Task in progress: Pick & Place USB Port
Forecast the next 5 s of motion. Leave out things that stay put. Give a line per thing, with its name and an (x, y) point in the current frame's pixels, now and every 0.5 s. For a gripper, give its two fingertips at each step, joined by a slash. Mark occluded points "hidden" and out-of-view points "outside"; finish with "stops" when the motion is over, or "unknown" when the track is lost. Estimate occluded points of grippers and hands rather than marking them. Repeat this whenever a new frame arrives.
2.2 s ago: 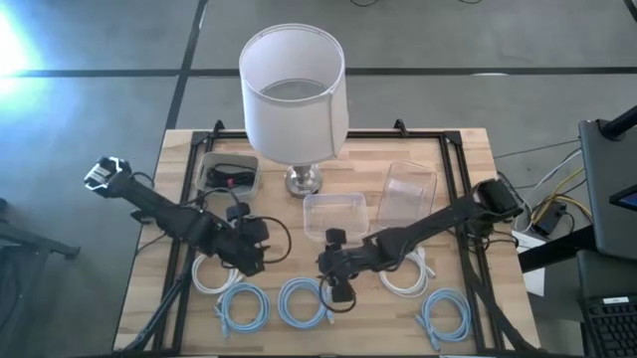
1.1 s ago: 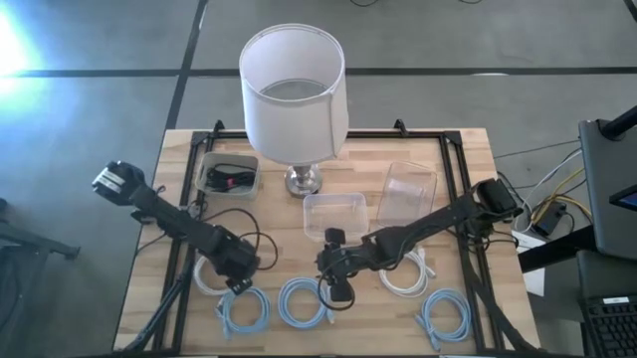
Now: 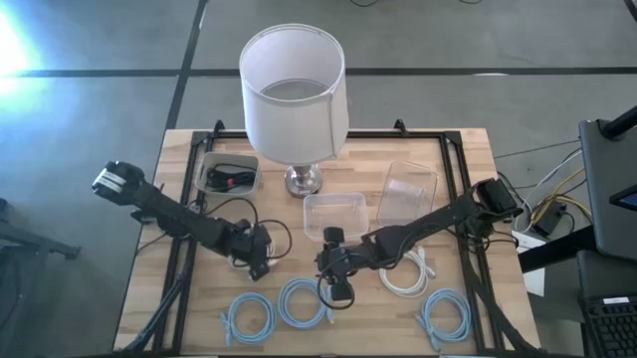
white coiled cable: (251, 253) (256, 253) (257, 259) (258, 257) (259, 255) (280, 227) (309, 204) (321, 196) (323, 200) stops
robot's left gripper: (263, 249)/(267, 258) (264, 254)/(266, 264) (262, 269)/(263, 279) (260, 277)/(260, 287) (263, 274)/(263, 277) (285, 255)/(285, 258) (322, 225)/(322, 228) (332, 210)/(333, 213) (333, 212)/(334, 219) (334, 207)/(337, 218) (337, 216)/(339, 228)
robot's right gripper: (316, 275)/(315, 262) (316, 275)/(315, 262) (316, 275)/(315, 262) (316, 275)/(315, 262) (316, 275)/(315, 262) (331, 267)/(329, 254) (354, 259)/(354, 247) (357, 259)/(358, 247) (357, 260)/(358, 248) (359, 265)/(361, 254) (381, 277)/(386, 267)

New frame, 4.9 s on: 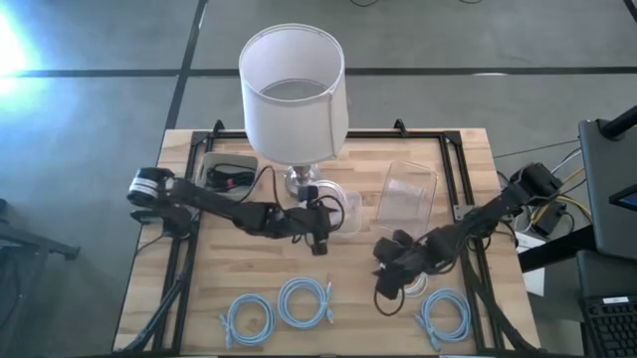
white coiled cable: (405, 273) (404, 272) (402, 271) (395, 273) (364, 267) (342, 226) (336, 203) (333, 205) stops
robot's left gripper: (337, 210)/(339, 222) (336, 218)/(337, 231) (335, 218)/(336, 230) (307, 211)/(308, 224) (294, 204)/(296, 216) stops
robot's right gripper: (374, 273)/(377, 263) (385, 288)/(390, 278) (384, 287)/(389, 278) (383, 295)/(383, 295) (357, 305)/(357, 305) (329, 245)/(329, 245) (324, 224)/(324, 224) (317, 226)/(318, 224) (322, 224)/(323, 222) stops

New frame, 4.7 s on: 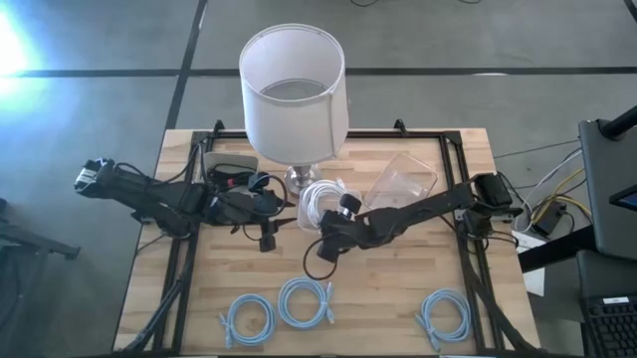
white coiled cable: (329, 206) (329, 203) (328, 206) (328, 205) (329, 203) (331, 198) (332, 193) (333, 202) stops
clear plastic container: (330, 213) (330, 211) (330, 210) (331, 210) (332, 208) (334, 204) stops
robot's right gripper: (322, 223)/(323, 222) (321, 224)/(325, 217) (321, 228)/(325, 218) (325, 235)/(327, 226) (326, 236)/(328, 227) (329, 225)/(330, 217) (330, 211)/(333, 203) (329, 234)/(331, 225) (388, 275)/(393, 267) (410, 298)/(417, 294) (421, 322)/(430, 320)

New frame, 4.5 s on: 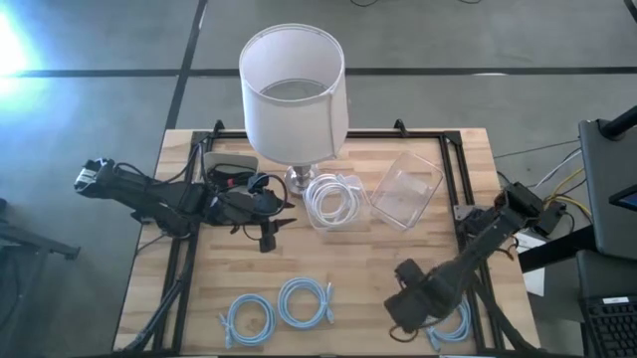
blue coiled cable: (444, 316) (439, 309) (435, 302) (427, 292) (405, 270) (408, 229) (418, 184) (412, 183) (406, 184) (401, 188) (402, 190)
robot's right gripper: (410, 298)/(417, 294) (421, 322)/(430, 320) (418, 318)/(424, 316) (412, 313)/(413, 313) (388, 306)/(389, 305) (378, 234)/(380, 232) (396, 193)/(398, 192) (391, 188)/(392, 187) (390, 194)/(391, 192) (387, 195)/(393, 190) (374, 193)/(380, 186)

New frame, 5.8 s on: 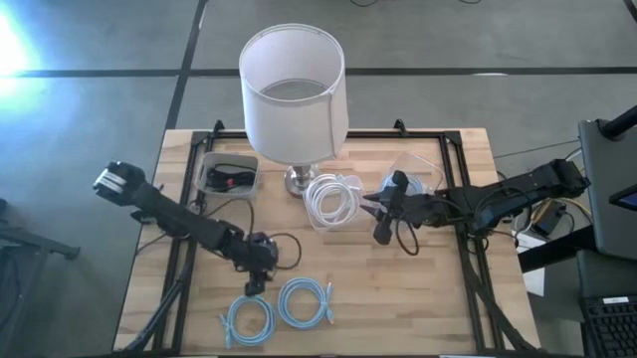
blue coiled cable: (249, 319) (247, 316) (249, 309) (267, 282) (281, 260) (290, 245) (300, 230) (303, 228) (307, 227) (311, 225) (315, 222)
blue coiled cable: (305, 302) (305, 302) (307, 302) (316, 298) (322, 295) stops
robot's left gripper: (273, 270)/(273, 279) (251, 290)/(250, 301) (252, 287)/(252, 295) (267, 269)/(268, 272) (280, 231)/(281, 234) (286, 210)/(287, 212) (287, 208)/(289, 210) (287, 206)/(289, 209) (292, 207)/(294, 210) (296, 211)/(298, 214) (296, 211)/(300, 217)
robot's right gripper: (361, 204)/(363, 198) (362, 206)/(364, 200) (360, 202)/(363, 195) (358, 205)/(361, 198) (327, 232)/(328, 223) (321, 233)/(322, 225) (319, 233)/(321, 224) (320, 237)/(320, 229) (318, 236)/(319, 227) (320, 233)/(320, 232) (321, 233)/(321, 232)

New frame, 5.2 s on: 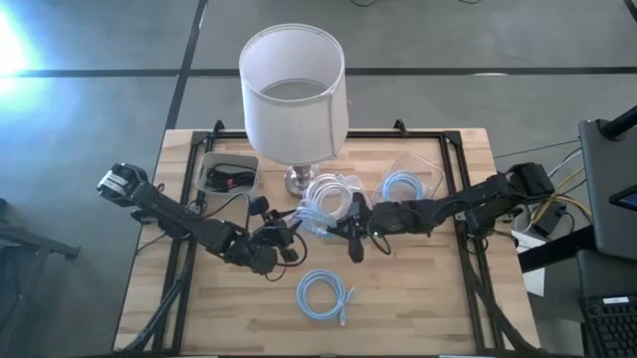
blue coiled cable: (317, 221) (355, 197) (387, 181) (400, 182) (401, 187) (402, 192) stops
robot's left gripper: (296, 210)/(301, 218) (295, 208)/(301, 220) (294, 209)/(301, 220) (294, 208)/(301, 220) (294, 209)/(301, 220) (302, 229)/(305, 241) (302, 227)/(306, 239) (301, 224)/(305, 236) (302, 223)/(304, 234) (302, 215)/(304, 226) (302, 213)/(304, 224)
robot's right gripper: (325, 229)/(326, 227) (354, 216)/(355, 215) (402, 188)/(403, 187) (400, 193)/(401, 193) (389, 203)/(395, 198) (369, 210)/(376, 203) (340, 268)/(341, 259) (327, 276)/(328, 267) (327, 280)/(328, 273) (328, 277)/(328, 274) (334, 273)/(334, 273)

